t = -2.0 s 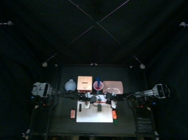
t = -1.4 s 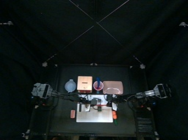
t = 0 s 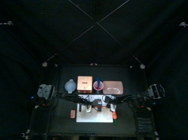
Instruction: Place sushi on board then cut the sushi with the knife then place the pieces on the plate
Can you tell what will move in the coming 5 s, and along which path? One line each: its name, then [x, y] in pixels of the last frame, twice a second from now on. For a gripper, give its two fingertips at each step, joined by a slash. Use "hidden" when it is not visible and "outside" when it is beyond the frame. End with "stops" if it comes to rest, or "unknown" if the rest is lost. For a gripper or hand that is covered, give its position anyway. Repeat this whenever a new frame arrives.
red plastic knife: [102, 107] [102, 107] [102, 107] [102, 106] [102, 106] [102, 108] [102, 108] [102, 109] [101, 110] [101, 112] [102, 110]
left gripper: [96, 107]/[96, 106] [96, 107]/[96, 106] [96, 107]/[96, 106] [95, 107]/[95, 105] [95, 107]/[95, 105] [95, 108]/[95, 107] [95, 109]/[95, 108] [95, 109]/[95, 108] [95, 111]/[95, 110] [94, 112]/[94, 110] [94, 110]/[94, 109]
right gripper: [106, 107]/[106, 106] [106, 107]/[106, 106] [106, 107]/[106, 106] [106, 107]/[106, 105] [106, 106]/[106, 105] [106, 108]/[106, 107] [107, 109]/[107, 107] [106, 110]/[106, 108] [105, 111]/[105, 110] [106, 112]/[106, 111] [107, 110]/[107, 109]

